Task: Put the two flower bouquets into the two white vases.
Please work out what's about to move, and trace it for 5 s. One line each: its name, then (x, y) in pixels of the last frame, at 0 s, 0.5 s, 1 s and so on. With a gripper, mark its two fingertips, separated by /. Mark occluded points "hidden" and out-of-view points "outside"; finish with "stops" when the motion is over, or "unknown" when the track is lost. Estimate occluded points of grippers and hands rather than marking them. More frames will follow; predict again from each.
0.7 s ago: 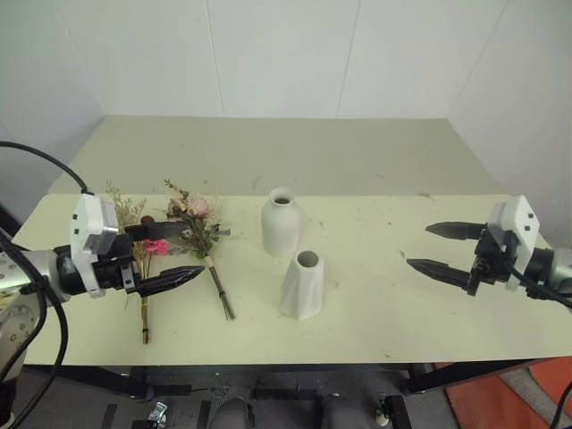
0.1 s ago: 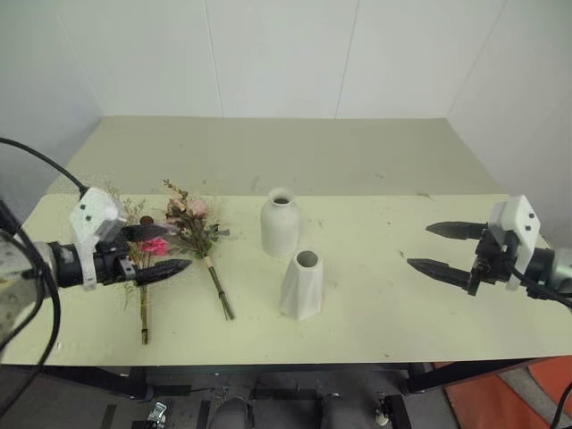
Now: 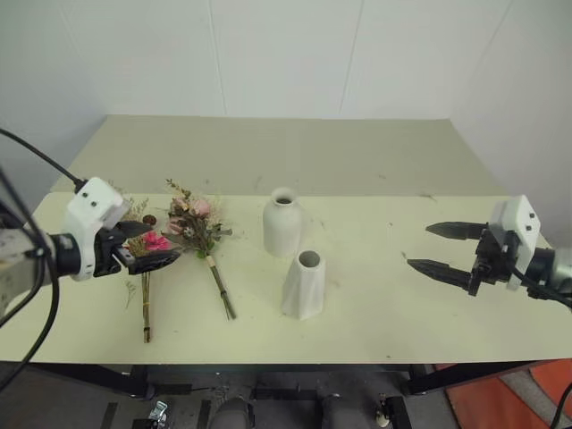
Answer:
dried bouquet with bright pink daisy: (139, 250) (139, 250) (135, 217) (128, 160) (121, 104) (222, 61) (287, 49) (299, 65) (299, 104) (296, 133) (292, 142)
pale pink rose bouquet: (201, 240) (201, 240) (205, 239) (211, 239) stops
left gripper: (153, 227)/(181, 254) (133, 254)/(160, 272) (128, 242)/(150, 254) (133, 203)/(149, 210) (138, 164)/(148, 167) (238, 109)/(245, 112) (299, 97)/(305, 101) (308, 112)/(314, 116) (304, 132)/(312, 142) (249, 168)/(270, 184) (211, 233)/(241, 247)
right gripper: (425, 229)/(406, 260) (422, 222)/(404, 256) (419, 219)/(402, 253) (416, 217)/(400, 252) (413, 216)/(398, 251) (413, 219)/(396, 255) (415, 222)/(396, 259) stops

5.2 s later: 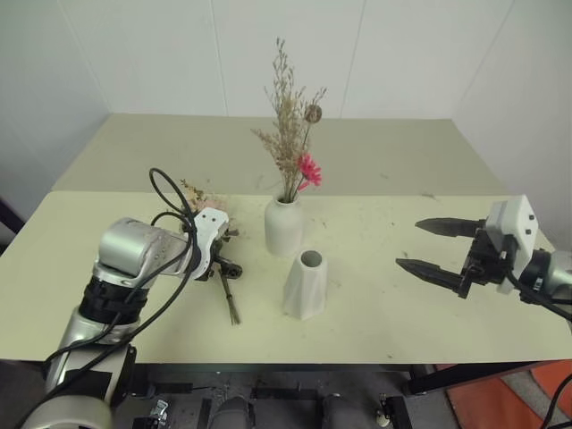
pale pink rose bouquet: (213, 240) (198, 219) (167, 143) (260, 99) (340, 72) (344, 68) (349, 64) (356, 78) (362, 110) (361, 150) (351, 183)
left gripper: (211, 261)/(241, 272) (202, 246)/(210, 249) (174, 191)/(182, 193) (259, 172)/(265, 177) (335, 162)/(339, 169) (339, 157)/(343, 165) (343, 153)/(347, 161) (344, 165)/(348, 172) (332, 188)/(341, 200) (309, 205)/(322, 231) (259, 224)/(271, 257)
right gripper: (415, 223)/(395, 260) (413, 227)/(394, 263) (411, 225)/(392, 261) (415, 230)/(396, 265) (418, 235)/(399, 271) (421, 234)/(401, 269) (424, 233)/(403, 268) (425, 232)/(404, 267) (425, 232)/(404, 267) (426, 230)/(405, 265) (425, 234)/(404, 270)

